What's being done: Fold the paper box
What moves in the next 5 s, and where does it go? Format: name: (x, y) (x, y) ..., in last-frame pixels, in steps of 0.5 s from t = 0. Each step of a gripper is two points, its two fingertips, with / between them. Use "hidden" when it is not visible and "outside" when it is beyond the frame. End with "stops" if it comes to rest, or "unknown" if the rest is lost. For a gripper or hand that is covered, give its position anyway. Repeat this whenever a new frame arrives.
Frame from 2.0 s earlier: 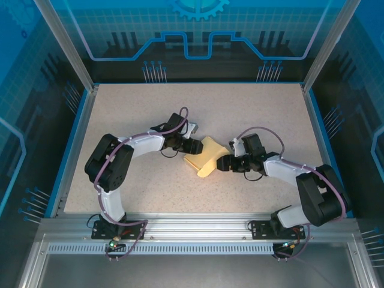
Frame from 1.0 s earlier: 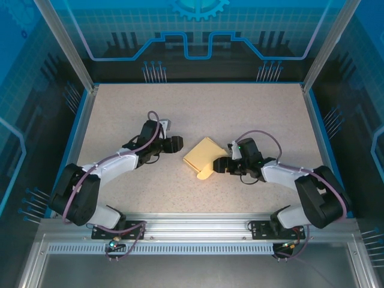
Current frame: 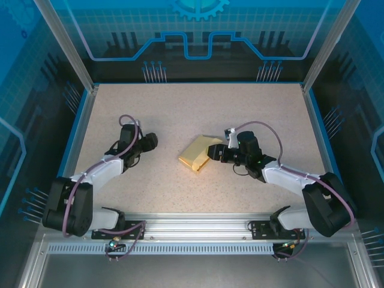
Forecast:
robot's left gripper: (139, 142)/(153, 138) (146, 139)/(159, 136) (150, 141)/(159, 138) (151, 139)/(158, 138) (168, 136)/(174, 136) (218, 163)/(222, 169) (216, 155)/(219, 161) (211, 149)/(213, 155) (215, 150)/(216, 156) (213, 149)/(214, 155) (208, 146)/(208, 152)
robot's right gripper: (207, 150)/(214, 151) (205, 146)/(212, 147) (206, 147)/(215, 148) (209, 149)/(219, 149) (218, 144)/(230, 144) (253, 139)/(264, 144) (256, 145)/(266, 150) (255, 145)/(265, 150) (254, 145)/(265, 151) (261, 145)/(271, 151) (261, 146)/(271, 152)

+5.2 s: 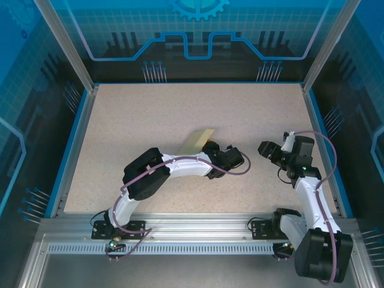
robot's left gripper: (207, 145)/(207, 152) (206, 144)/(207, 153) (210, 146)/(212, 155) (221, 149)/(226, 159) (187, 136)/(197, 143) (169, 140)/(181, 141) (168, 141)/(179, 142) (168, 145)/(180, 146) (164, 140)/(178, 142) (155, 136)/(170, 138) (155, 137)/(170, 139)
robot's right gripper: (261, 146)/(271, 152) (260, 146)/(271, 152) (259, 146)/(270, 152) (259, 145)/(270, 150) (224, 159)/(235, 158) (213, 155)/(221, 153) (200, 152)/(203, 151) (198, 149)/(201, 148) (185, 135)/(188, 133) (197, 146)/(204, 141) (194, 159)/(200, 150)

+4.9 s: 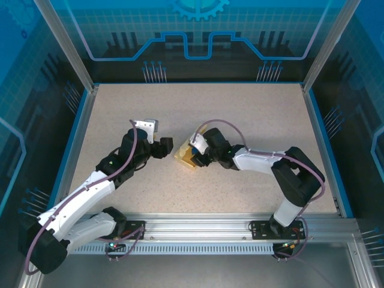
yellow paper box: (193, 147) (191, 145) (191, 144) (191, 142) (192, 140) stops
robot's left gripper: (155, 136)/(170, 139) (155, 137)/(170, 139) (169, 143)/(184, 149) (176, 138)/(185, 143) (178, 135)/(179, 136) stops
robot's right gripper: (194, 157)/(200, 148) (192, 155)/(199, 144) (189, 147)/(197, 138) (194, 147)/(202, 139) (192, 145)/(199, 136) (190, 144)/(198, 135) (191, 148)/(201, 143) (195, 148)/(200, 146) (198, 144)/(203, 143) (192, 148)/(196, 147) (192, 148)/(198, 147)

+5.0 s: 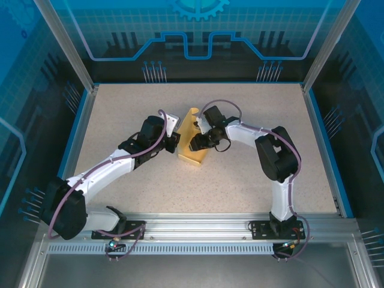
small blue block: (193, 146) hidden (197, 147) (199, 148) (222, 148) (223, 153) hidden hidden hidden hidden hidden
robot's right gripper: (192, 148)/(198, 147) (195, 146)/(202, 144) (195, 146)/(200, 144) (201, 147)/(205, 146) (218, 150)/(223, 151) (218, 153)/(223, 154) (221, 153)/(226, 154) (198, 141)/(203, 138) (195, 141)/(198, 136) (196, 145)/(198, 139) (193, 150)/(196, 141)

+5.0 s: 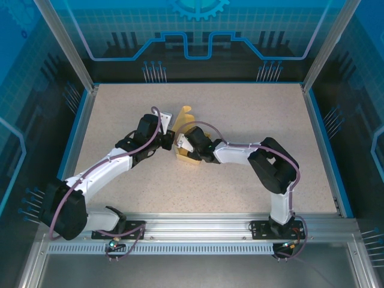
yellow paper box: (190, 137) (190, 138) (189, 137) (189, 137) (189, 139) (187, 142) (186, 143) (187, 143) (187, 142) (189, 143) (190, 146)
robot's left gripper: (172, 133)/(172, 133) (172, 133)/(173, 133) (174, 130)/(175, 131) (169, 124)/(180, 131) (154, 132)/(170, 135) (151, 154)/(165, 155) (161, 140)/(171, 142) (168, 138)/(171, 139) (168, 136)/(169, 136) (169, 136)/(170, 136) (171, 144)/(172, 144)
robot's right gripper: (193, 150)/(196, 141) (191, 142)/(198, 132) (211, 129)/(221, 124) (207, 128)/(217, 124) (198, 136)/(206, 134) (202, 147)/(210, 144) (199, 132)/(206, 127) (200, 131)/(203, 129) (201, 131)/(202, 130) (201, 131)/(202, 131) (202, 136)/(202, 136)

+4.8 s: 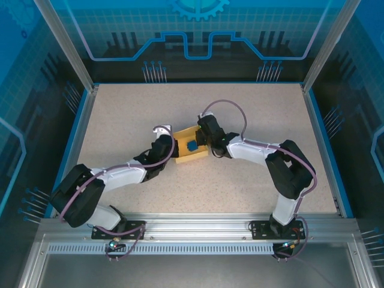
yellow paper box: (190, 144) (190, 149) (187, 153) (188, 154) (189, 154) (192, 153) stops
robot's left gripper: (171, 140)/(171, 140) (172, 146)/(173, 146) (167, 151)/(179, 153) (158, 134)/(170, 135) (182, 138)/(190, 140) (185, 149)/(194, 152) (185, 152)/(194, 154) (178, 145)/(191, 148) (176, 148)/(188, 148) (178, 151)/(186, 151) (178, 151)/(186, 151)
robot's right gripper: (202, 132)/(202, 132) (203, 139)/(204, 139) (203, 142)/(203, 142) (203, 142)/(204, 142) (204, 144)/(206, 143) (211, 149)/(219, 146) (211, 150)/(222, 146) (207, 150)/(217, 147) (208, 167)/(219, 166) (205, 164)/(212, 166) (207, 158)/(215, 159)

